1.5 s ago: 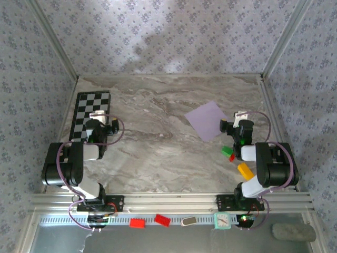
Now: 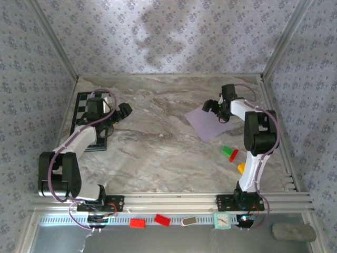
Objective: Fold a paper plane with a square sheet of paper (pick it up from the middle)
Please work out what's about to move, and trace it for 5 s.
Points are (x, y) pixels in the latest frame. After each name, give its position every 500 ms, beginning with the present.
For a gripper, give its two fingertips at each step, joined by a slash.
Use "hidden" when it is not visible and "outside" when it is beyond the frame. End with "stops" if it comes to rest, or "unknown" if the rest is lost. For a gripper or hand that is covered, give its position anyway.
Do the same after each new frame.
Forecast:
purple square paper sheet: (208, 121) (190, 132) (171, 142) (171, 142) (170, 146) (169, 148) (169, 148) (169, 148) (169, 148) (170, 145) (170, 130)
robot's left gripper: (119, 119)/(130, 109) (119, 123)/(131, 113) (120, 128)/(132, 118) (125, 132)/(138, 121) (132, 134)/(145, 125) (141, 137)/(157, 131) (159, 143)/(177, 145) (159, 146)/(176, 149) (160, 146)/(176, 148) (162, 146)/(171, 148) (165, 130)/(170, 129)
robot's right gripper: (206, 109)/(219, 116) (194, 117)/(208, 126) (168, 128)/(182, 138) (168, 124)/(181, 127) (171, 125)/(185, 130) (177, 121)/(191, 131) (200, 120)/(214, 130) (202, 121)/(216, 132) (202, 121)/(216, 132) (201, 120)/(214, 130) (196, 117)/(209, 127)

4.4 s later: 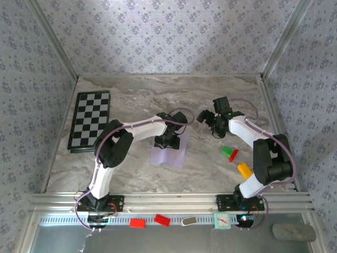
purple square paper sheet: (170, 148) (170, 133) (169, 131) (168, 136) (166, 137) (164, 137) (162, 138) (160, 138) (157, 138) stops
robot's left gripper: (161, 146)/(174, 148) (165, 133)/(170, 133) (167, 132)/(170, 130) (162, 136)/(164, 135) (161, 137)/(164, 136) (154, 139)/(162, 137) (150, 141)/(162, 138) (148, 141)/(159, 138) (148, 141)/(155, 139) (149, 140)/(154, 139) (146, 141)/(151, 140)
robot's right gripper: (201, 120)/(215, 131) (198, 117)/(211, 128) (189, 120)/(197, 126) (175, 133)/(177, 135) (171, 138)/(173, 139) (171, 138)/(173, 139) (170, 137)/(172, 138) (166, 135)/(168, 136) (168, 132)/(170, 133) (171, 131)/(173, 132) (175, 129)/(177, 130)

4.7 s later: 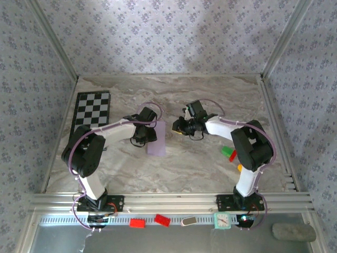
robot's right gripper: (173, 129)/(176, 130) (174, 128)/(176, 130) (173, 130)/(175, 131) (172, 130)/(175, 132) (171, 131)/(174, 132) (170, 132)/(173, 133) (162, 137)/(164, 138) stops

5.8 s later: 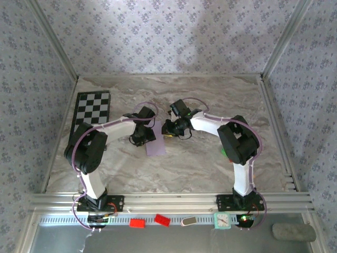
robot's left gripper: (143, 143)/(152, 140) (143, 143)/(152, 140) (143, 143)/(152, 140) (143, 143)/(152, 140) (143, 143)/(152, 140) (152, 133)/(156, 131) (157, 138)/(158, 138) (154, 138)/(156, 138) (152, 140)/(153, 139) (146, 139)/(147, 139) (150, 132)/(151, 131)
robot's right gripper: (163, 134)/(166, 134) (160, 135)/(163, 136) (160, 138)/(163, 139) (160, 139)/(162, 139) (161, 140)/(163, 140) (163, 140)/(165, 141) stops

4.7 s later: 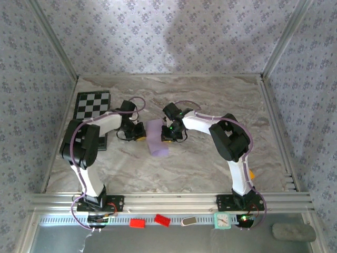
robot's left gripper: (144, 138)/(145, 137) (152, 135)/(154, 135) (148, 136)/(149, 135) (144, 130)/(145, 129) (151, 130)/(152, 129) (146, 125)/(147, 124) (140, 122)/(141, 121) (153, 140)/(154, 139) (148, 144)/(149, 143) (150, 138)/(151, 137) (152, 149)/(153, 148)

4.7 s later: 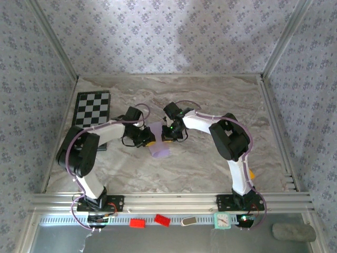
robot's left gripper: (154, 143)/(155, 142) (147, 150)/(148, 150) (151, 146)/(153, 145) (153, 152)/(154, 151) (147, 151)/(148, 150) (156, 153)/(157, 153) (147, 161)/(148, 161) (153, 145)/(154, 144) (155, 146)/(156, 145) stops

